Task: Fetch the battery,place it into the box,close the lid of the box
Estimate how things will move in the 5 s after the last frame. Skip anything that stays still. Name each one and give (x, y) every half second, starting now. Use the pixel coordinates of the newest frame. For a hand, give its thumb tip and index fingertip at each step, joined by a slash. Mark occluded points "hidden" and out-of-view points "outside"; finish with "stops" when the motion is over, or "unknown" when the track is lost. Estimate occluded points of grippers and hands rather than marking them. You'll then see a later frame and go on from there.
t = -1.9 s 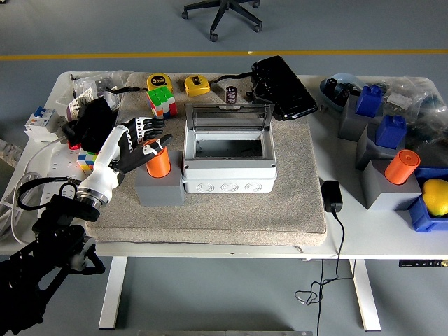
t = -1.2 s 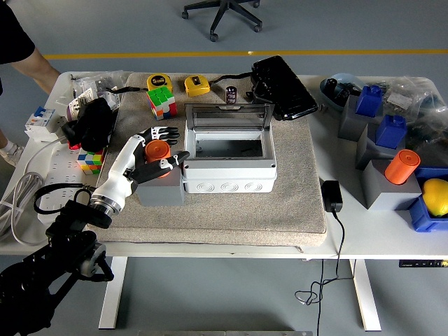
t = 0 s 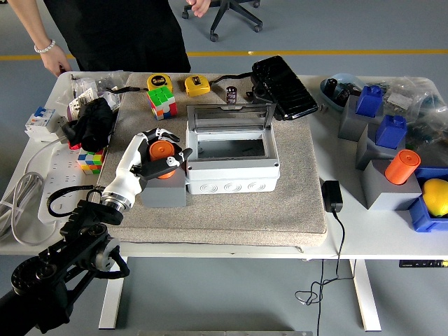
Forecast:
orange cylindrical battery: (163, 160) (166, 160) (174, 134) (209, 129) (237, 139) (244, 144) (227, 141) (225, 147) (221, 152) stops
left robot hand: (191, 150)/(178, 140) (189, 141)/(177, 146) (201, 118)/(191, 124) (249, 132)/(231, 127) (279, 155)/(264, 126) (281, 168)/(270, 136) (265, 158)/(251, 128) (268, 158)/(253, 132) (276, 156)/(269, 124) (306, 135)/(301, 92) (293, 117)/(283, 79)
human hand with bracelet on the left: (70, 71)/(62, 78) (106, 56)/(101, 61) (134, 43)/(133, 48) (127, 51)/(122, 56) (125, 52)/(120, 57) (122, 54)/(118, 59) stops
human hand with watch on the right: (189, 3)/(195, 14) (210, 74)/(216, 87) (212, 111)/(230, 122) (216, 109)/(232, 122) (218, 109)/(230, 121) (218, 109)/(230, 121) (217, 108)/(229, 121) (217, 108)/(229, 121) (217, 108)/(229, 121) (213, 107)/(226, 121) (205, 107)/(218, 122)

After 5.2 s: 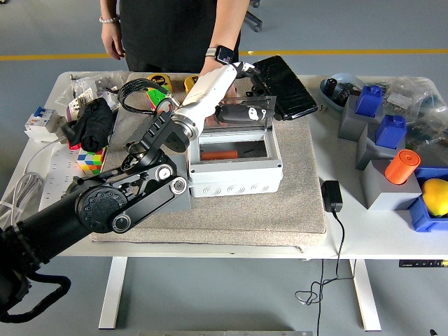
tinted transparent box lid: (232, 114) (232, 118) (233, 127) (234, 137) (234, 145) stops
left robot hand: (273, 113)/(262, 81) (255, 132)/(238, 97) (265, 151)/(248, 115) (265, 157)/(247, 126) (260, 142)/(243, 113) (178, 75)/(173, 64) (102, 47)/(109, 50) (81, 39)/(88, 43) (79, 42)/(86, 45) (81, 47)/(87, 50) (85, 58)/(89, 60)
human hand with bracelet on the left: (123, 55)/(119, 60) (122, 57)/(118, 62) (124, 56)/(119, 61) (139, 48)/(137, 53) (109, 36)/(107, 41) outside outside outside outside outside outside
human hand with watch on the right: (201, 107)/(214, 123) (199, 106)/(211, 123) (202, 106)/(210, 121) (201, 104)/(209, 120) (193, 95)/(209, 105) (57, 30)/(61, 45) outside outside outside outside outside

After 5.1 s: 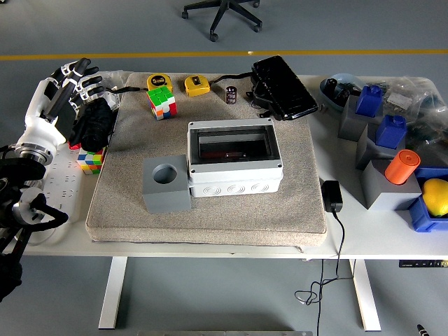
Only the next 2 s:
left robot hand: (86, 60)/(90, 62) (90, 66)/(94, 69) (103, 73)/(106, 76) stops

